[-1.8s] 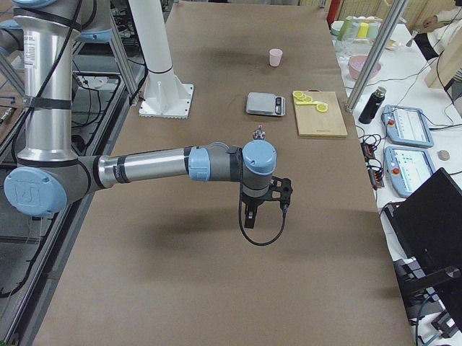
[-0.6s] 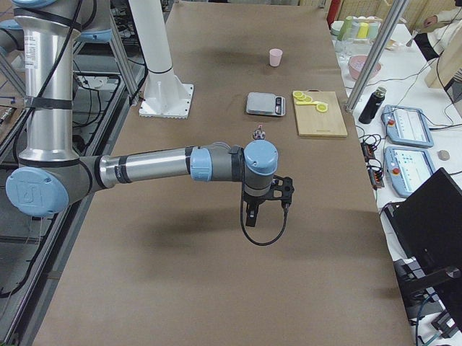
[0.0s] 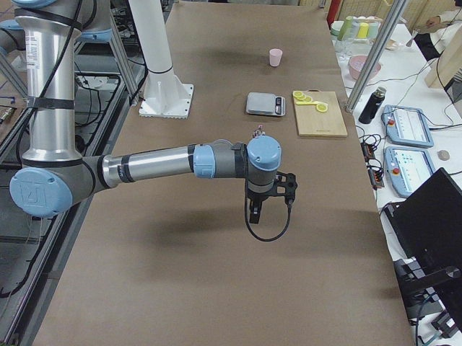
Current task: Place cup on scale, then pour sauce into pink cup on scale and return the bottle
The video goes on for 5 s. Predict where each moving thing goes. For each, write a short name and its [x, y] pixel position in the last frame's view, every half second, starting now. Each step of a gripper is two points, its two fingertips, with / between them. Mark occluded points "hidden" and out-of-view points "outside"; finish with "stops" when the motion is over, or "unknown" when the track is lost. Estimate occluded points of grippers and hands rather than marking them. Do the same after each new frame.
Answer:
pink cup: [275, 58] [275, 58] [275, 58] [275, 58] [275, 58] [275, 58] [275, 58] [275, 58] [274, 64] [274, 71] hidden
robot's left gripper: outside/[269, 3] outside/[269, 3] outside/[274, 3] [279, 2]/[276, 11] [281, 33]/[282, 41] [279, 45]/[280, 53] [278, 51]/[278, 57] [274, 53]/[274, 53] [276, 51]/[276, 51] [274, 68]/[274, 68] [271, 85]/[271, 86]
robot's right gripper: [256, 195]/[254, 219] [259, 191]/[258, 216] [261, 187]/[261, 211] [273, 173]/[275, 196] [283, 161]/[288, 183] [284, 158]/[290, 179] [286, 156]/[291, 177] [286, 155]/[292, 177] [288, 151]/[295, 171] [290, 140]/[298, 160] [293, 133]/[300, 152]

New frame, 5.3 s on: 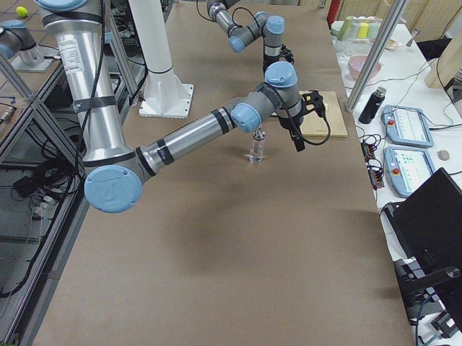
robot's left gripper: [268, 90]/[268, 90] [267, 87]/[269, 90] [265, 71]/[271, 79] [265, 65]/[270, 72] [265, 64]/[270, 72] [265, 65]/[269, 72] stops
robot's right gripper: [293, 131]/[300, 150] [294, 129]/[301, 147] [286, 116]/[295, 133] [259, 117]/[268, 132] [246, 123]/[255, 139] [243, 125]/[251, 139] [241, 135]/[248, 149] [242, 144]/[249, 157] [244, 143]/[251, 157] [247, 139]/[254, 153] [248, 141]/[256, 154]

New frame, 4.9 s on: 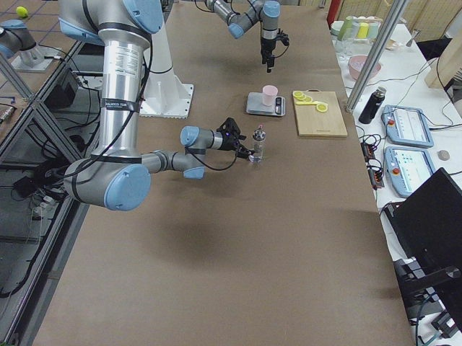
clear glass sauce bottle: [257, 146] [257, 146] [257, 146] [258, 144] [259, 141] [261, 139] [266, 129] [271, 121] [275, 117] [276, 114] [275, 111]
robot's left gripper: [265, 68]/[269, 76] [265, 68]/[269, 76] [265, 68]/[269, 76] [265, 68]/[270, 76] [265, 68]/[270, 76] [265, 68]/[270, 76] [266, 67]/[271, 75] [273, 61]/[277, 69] [279, 48]/[282, 55] [281, 36]/[282, 44] [281, 35]/[282, 42]
robot's right gripper: [248, 140]/[256, 154] [249, 141]/[258, 154] [253, 140]/[261, 153] [255, 138]/[263, 150] [257, 140]/[263, 150] [261, 134]/[266, 144] [268, 125]/[274, 134] [271, 119]/[278, 125] [275, 119]/[282, 122] [273, 112]/[280, 110] [271, 108]/[277, 103]

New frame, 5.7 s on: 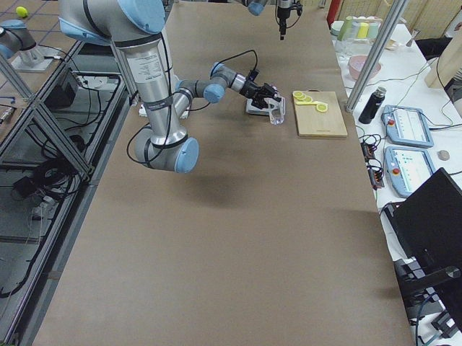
clear glass sauce bottle: [275, 108] [277, 105] [279, 102] [279, 101] [277, 101] [274, 102] [273, 109] [272, 116] [276, 125] [280, 134] [284, 142]
robot's right gripper: [275, 110]/[281, 102] [277, 109]/[284, 100] [279, 107]/[285, 96] [279, 105]/[286, 94] [278, 106]/[284, 97] [274, 104]/[281, 101] [273, 105]/[279, 108] [274, 117]/[279, 125] [278, 126]/[282, 135] [284, 134]/[288, 144] [286, 138]/[289, 147]

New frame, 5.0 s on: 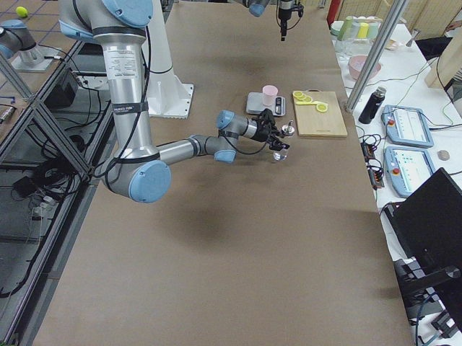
robot's left gripper: [282, 36]/[282, 44] [282, 36]/[282, 44] [282, 36]/[282, 44] [282, 36]/[282, 44] [282, 37]/[282, 45] [281, 37]/[282, 45] [281, 37]/[282, 45] [282, 38]/[282, 45] [282, 36]/[281, 44] [287, 22]/[288, 31] [284, 4]/[287, 12]
robot's right gripper: [286, 138]/[289, 147] [286, 140]/[289, 150] [286, 142]/[289, 151] [285, 141]/[289, 151] [283, 137]/[288, 151] [274, 137]/[279, 151] [262, 129]/[268, 145] [274, 129]/[279, 148] [289, 148]/[297, 168] [280, 184]/[288, 204] [258, 217]/[259, 240]

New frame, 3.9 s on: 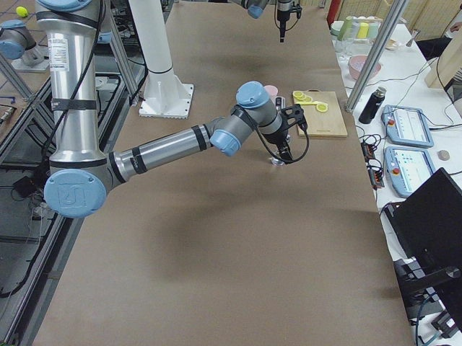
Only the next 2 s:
robot's left gripper: [282, 37]/[281, 45] [286, 25]/[287, 34] [285, 7]/[288, 14] [277, 0]/[279, 7] outside/[274, 5]
robot's right gripper: [287, 144]/[294, 164] [285, 174]/[293, 194] [262, 214]/[264, 236] [251, 207]/[247, 231] [247, 210]/[242, 235]

